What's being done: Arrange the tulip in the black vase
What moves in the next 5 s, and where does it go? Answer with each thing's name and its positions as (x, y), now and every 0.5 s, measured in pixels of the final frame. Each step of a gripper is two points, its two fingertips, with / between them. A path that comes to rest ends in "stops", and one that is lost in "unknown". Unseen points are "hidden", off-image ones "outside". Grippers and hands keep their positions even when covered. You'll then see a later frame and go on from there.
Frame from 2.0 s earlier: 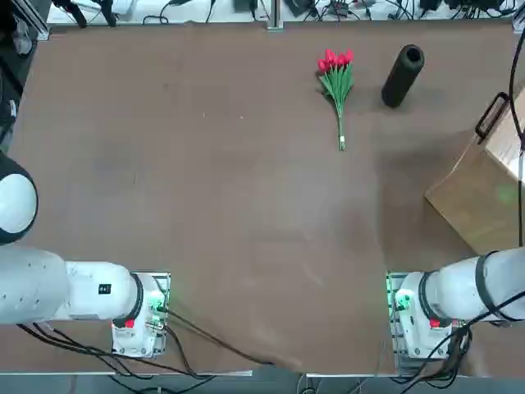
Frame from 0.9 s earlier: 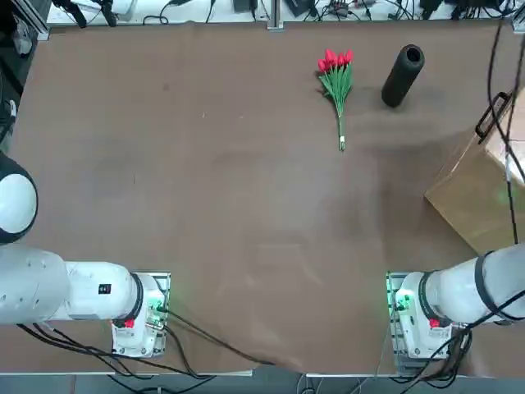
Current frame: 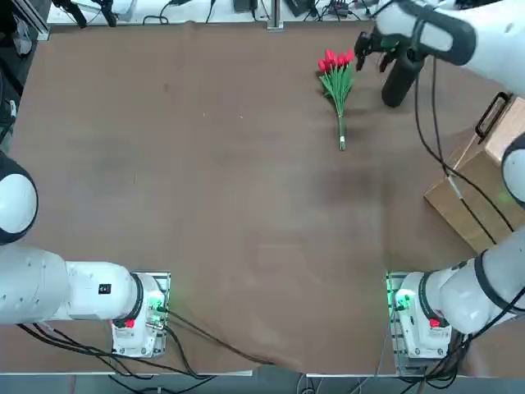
red tulip bouquet: (337, 87) (337, 87) (337, 87) (337, 87) (337, 87) (337, 87) (337, 87) (337, 87) (337, 86) (336, 84) (345, 65)
right gripper: (358, 70)/(381, 71) (346, 92)/(367, 92) (342, 102)/(362, 103) (336, 110)/(355, 110) (334, 113)/(352, 112) (332, 114)/(350, 114) (332, 115)/(348, 114) (334, 116)/(345, 115) (336, 115)/(342, 114) (336, 111)/(341, 111) (345, 94)/(352, 94)

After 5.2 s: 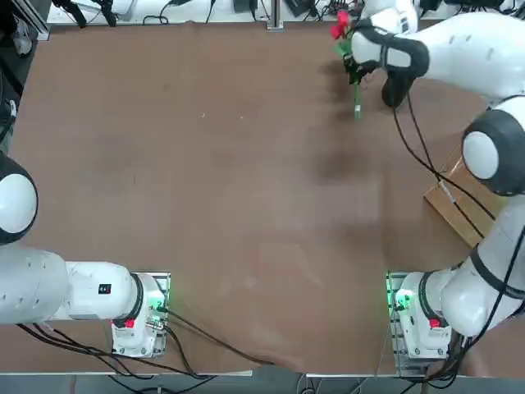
red tulip bouquet: (352, 53) (377, 27) (400, 14) (412, 9) (420, 6) (427, 3) (427, 3) (427, 3) (429, 3) (431, 4) (434, 5)
right gripper: (352, 84)/(358, 83) (374, 52)/(380, 52) (394, 31)/(400, 33) (406, 22)/(412, 24) (414, 16)/(420, 18) (422, 12)/(427, 14) (422, 14)/(427, 17) (421, 16)/(427, 20) (422, 19)/(427, 23) (424, 23)/(429, 27) (426, 26)/(430, 30)

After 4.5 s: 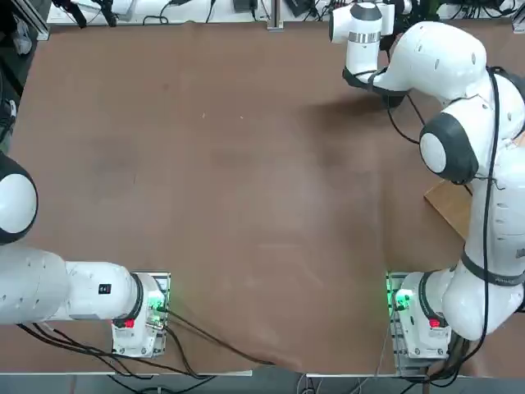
red tulip bouquet: (431, 4) (434, 5) (436, 7) (436, 10) (434, 14) (433, 21) (435, 32) (435, 35) (429, 34) (426, 34) (424, 34)
right gripper: (424, 23)/(429, 27) (426, 26)/(430, 30) (427, 29)/(431, 33) (427, 31)/(431, 36) (426, 31)/(432, 40) (424, 28)/(434, 44) (423, 26)/(435, 45) (422, 21)/(434, 39) (418, 11)/(433, 24) (411, 2)/(428, 12) outside

